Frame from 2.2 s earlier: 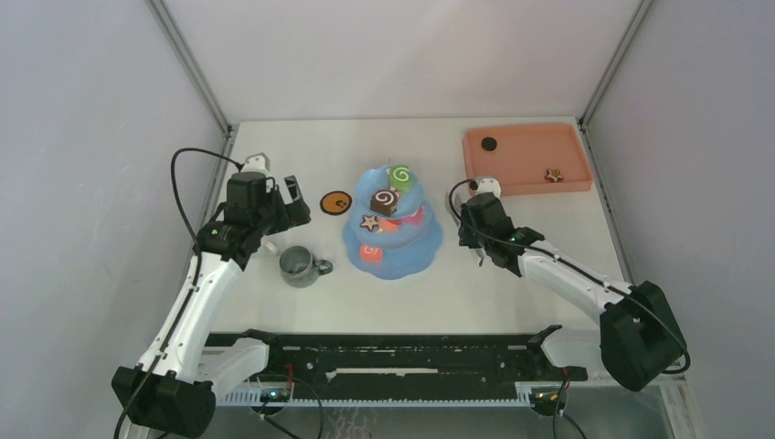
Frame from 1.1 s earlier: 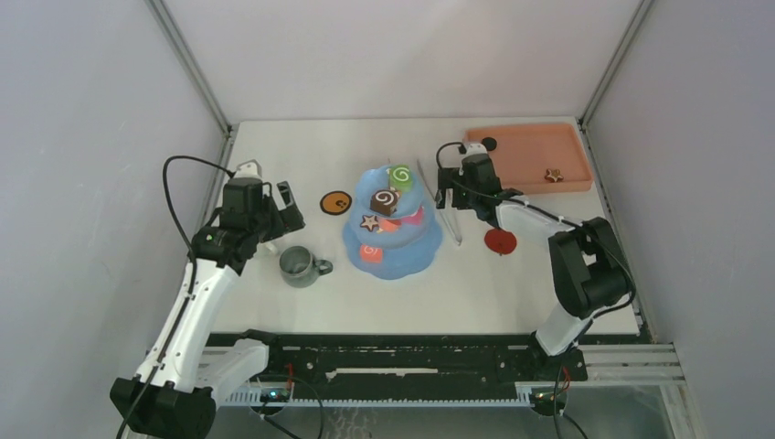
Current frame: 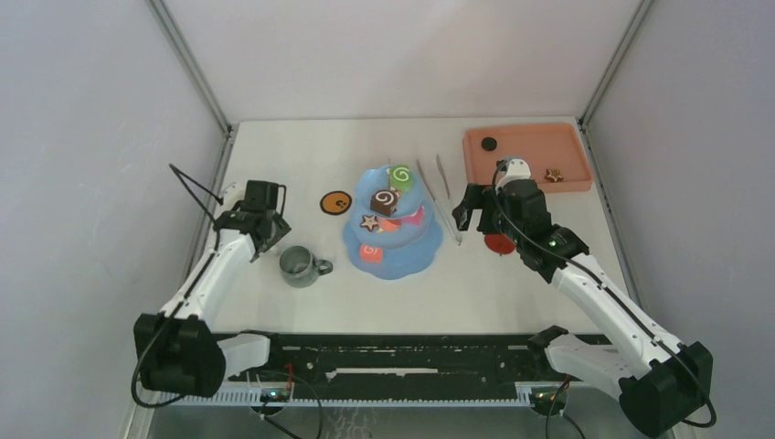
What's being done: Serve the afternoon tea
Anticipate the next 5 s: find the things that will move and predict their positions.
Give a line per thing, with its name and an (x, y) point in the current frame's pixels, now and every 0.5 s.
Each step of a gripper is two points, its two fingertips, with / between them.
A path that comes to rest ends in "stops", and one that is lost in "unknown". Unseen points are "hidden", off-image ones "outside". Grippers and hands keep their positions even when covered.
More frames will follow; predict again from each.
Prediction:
white mug: hidden hidden hidden (301, 199) (331, 189) stops
red round coaster: (500, 241) (500, 241) (500, 241) (500, 241) (500, 241) (500, 241) (500, 241) (500, 241) (500, 241) (500, 241) (472, 258)
robot's left gripper: (256, 251)/(276, 233) (265, 246)/(273, 239) (267, 245)/(271, 243) (300, 209)/(305, 208) (326, 203)/(330, 203) (329, 208)/(333, 208) (330, 205)/(334, 205) (326, 205)/(339, 204) (310, 195)/(335, 192) (284, 204)/(312, 198) (280, 209)/(308, 202)
robot's right gripper: (455, 212)/(487, 211) (457, 210)/(488, 210) (458, 209)/(490, 210) (459, 210)/(491, 211) (465, 212)/(497, 214) (469, 213)/(502, 216) (469, 213)/(502, 216) (483, 210)/(515, 218) (510, 221)/(532, 235) (501, 215)/(516, 224) (477, 253)/(493, 262)

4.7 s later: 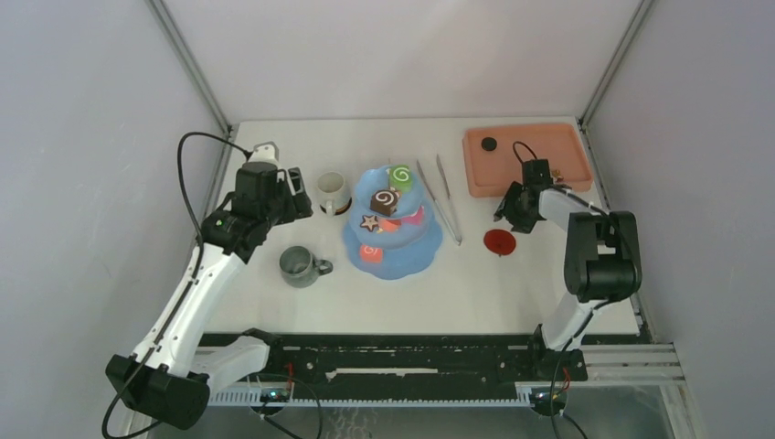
red round coaster: (500, 241) (457, 268) (455, 268) (447, 270) (420, 276) (414, 281) (391, 297) (381, 295) (372, 293) (351, 286) (334, 279)
robot's left gripper: (281, 207)/(309, 201) (280, 209)/(309, 202) (280, 213)/(309, 207) (281, 213)/(309, 207) (280, 213)/(309, 207) (279, 213)/(308, 207) (278, 218)/(307, 212) (278, 218)/(307, 212) (271, 219)/(299, 211) (255, 221)/(283, 210) (251, 224)/(278, 212)
robot's right gripper: (496, 220)/(511, 229) (451, 274)/(468, 280) (474, 246)/(486, 253) (463, 266)/(467, 268) (437, 278)/(443, 280) (426, 265)/(431, 267) (402, 294)/(410, 293) (399, 321)/(419, 307) (386, 311)/(400, 296) (351, 301)/(364, 287) (334, 282)/(348, 270)

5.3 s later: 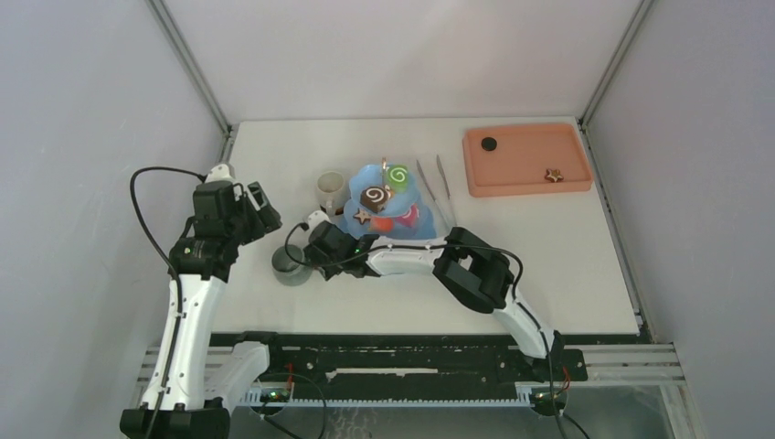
red round coaster: hidden (312, 247) (312, 247) (312, 247) (312, 247) hidden hidden (294, 226) stops
robot's left gripper: (250, 227)/(277, 214) (247, 227)/(275, 215) (243, 229)/(270, 216) (281, 220)/(307, 215) (321, 253)/(333, 249) (324, 262)/(331, 259) (312, 240)/(319, 235) (311, 226)/(318, 221) (306, 243)/(312, 235) (286, 229)/(290, 220) (300, 218)/(306, 208)
robot's right gripper: (323, 266)/(337, 255) (311, 236)/(324, 227) (295, 226)/(308, 216) (366, 191)/(383, 179) (520, 156)/(541, 157) (520, 163)/(541, 163) (525, 161)/(546, 162) (523, 160)/(543, 161) (511, 158)/(530, 159) (506, 159)/(525, 160) (504, 160)/(523, 160)

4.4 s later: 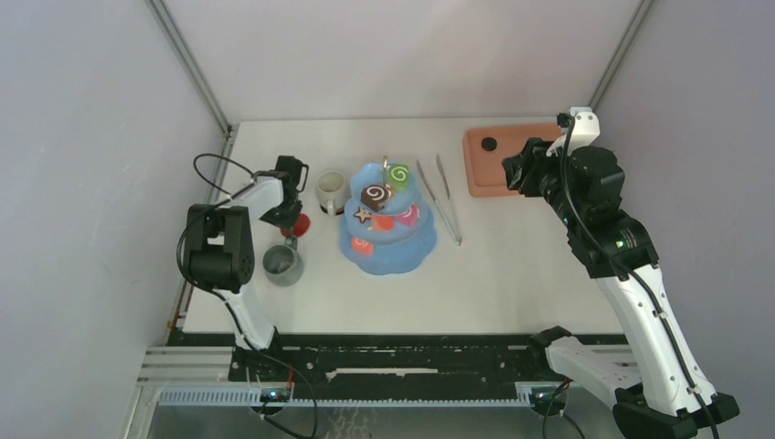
robot's left gripper: (288, 230)/(292, 221) (296, 218)/(302, 208) (310, 234)/(315, 225) (305, 238)/(310, 228) (308, 225)/(310, 216) (307, 221)/(309, 210) (278, 197)/(293, 182) (280, 218)/(312, 218) (280, 234)/(302, 235) (290, 242)/(294, 242) (290, 241)/(290, 241)
robot's right gripper: (506, 159)/(525, 160) (504, 160)/(523, 160) (505, 160)/(524, 160) (505, 160)/(524, 160) (503, 161)/(522, 161) (496, 164)/(515, 163) (488, 168)/(511, 166) (486, 168)/(512, 166) (485, 170)/(511, 167) (476, 170)/(502, 167) (477, 169)/(503, 166)

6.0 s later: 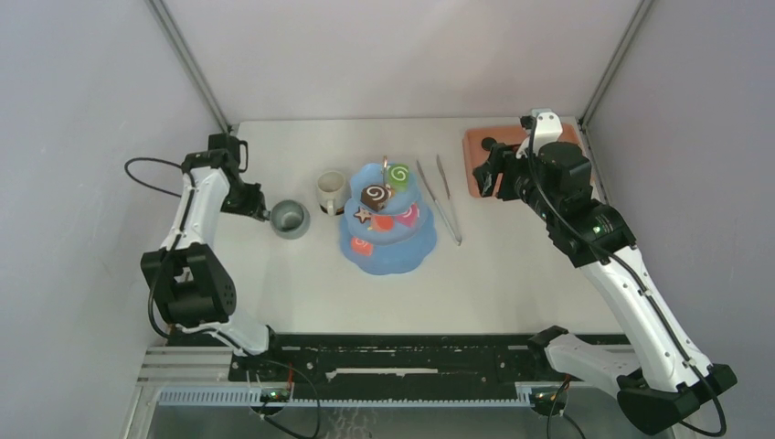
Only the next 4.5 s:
robot's left gripper: (262, 217)/(263, 214) (267, 223)/(266, 221) (268, 230)/(267, 228) (271, 230)/(270, 228) (261, 230)/(260, 228) (259, 225)/(258, 222) (259, 227)/(258, 225) (262, 230)/(254, 210) (245, 231)/(241, 199) (213, 196)/(233, 163)
robot's right gripper: (475, 170)/(501, 167) (474, 172)/(501, 169) (471, 172)/(498, 168) (470, 173)/(497, 170) (469, 173)/(496, 170) (470, 173)/(497, 170) (470, 174)/(497, 171) (471, 175)/(498, 171) (473, 168)/(507, 166) (500, 167)/(536, 175)

